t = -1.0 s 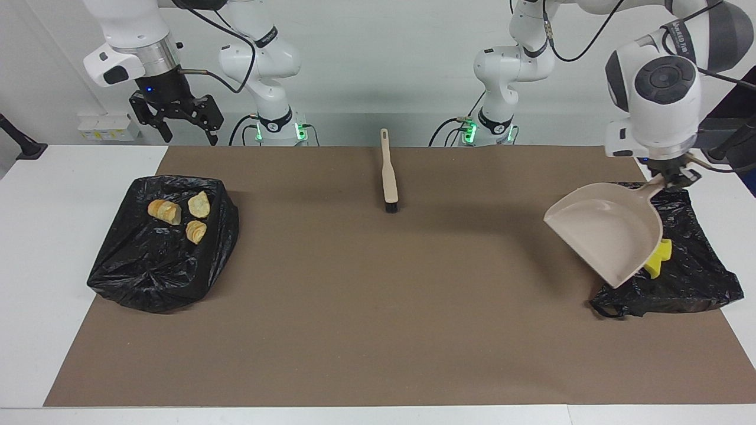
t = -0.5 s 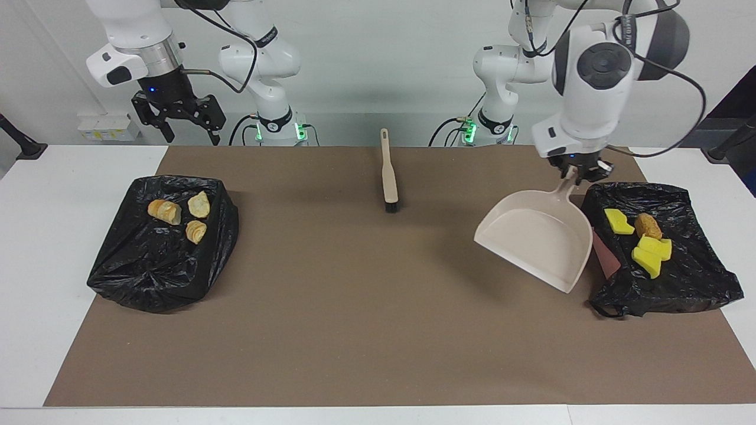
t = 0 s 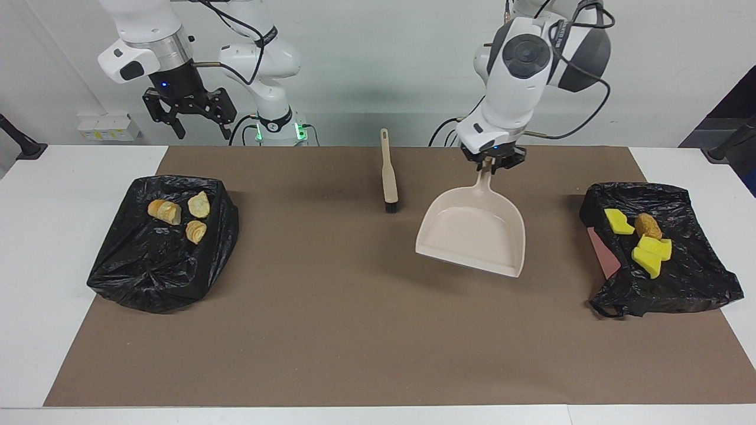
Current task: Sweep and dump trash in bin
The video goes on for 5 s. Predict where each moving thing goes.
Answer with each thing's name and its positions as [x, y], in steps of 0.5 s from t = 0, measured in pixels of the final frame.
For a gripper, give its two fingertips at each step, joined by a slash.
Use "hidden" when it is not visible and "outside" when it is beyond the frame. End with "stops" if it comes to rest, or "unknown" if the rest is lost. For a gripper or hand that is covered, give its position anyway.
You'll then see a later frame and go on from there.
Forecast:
beige dustpan: [472, 227] [435, 243] [407, 264] [397, 270] stops
robot's left gripper: [480, 169]/[492, 171] [427, 196]/[439, 198] [403, 218]/[414, 220] [389, 219]/[414, 222] [440, 218]/[475, 220] [511, 219]/[546, 221] [566, 208]/[604, 211] [595, 178]/[636, 181] [604, 166]/[645, 168] [600, 160]/[642, 162] [587, 160]/[629, 164]

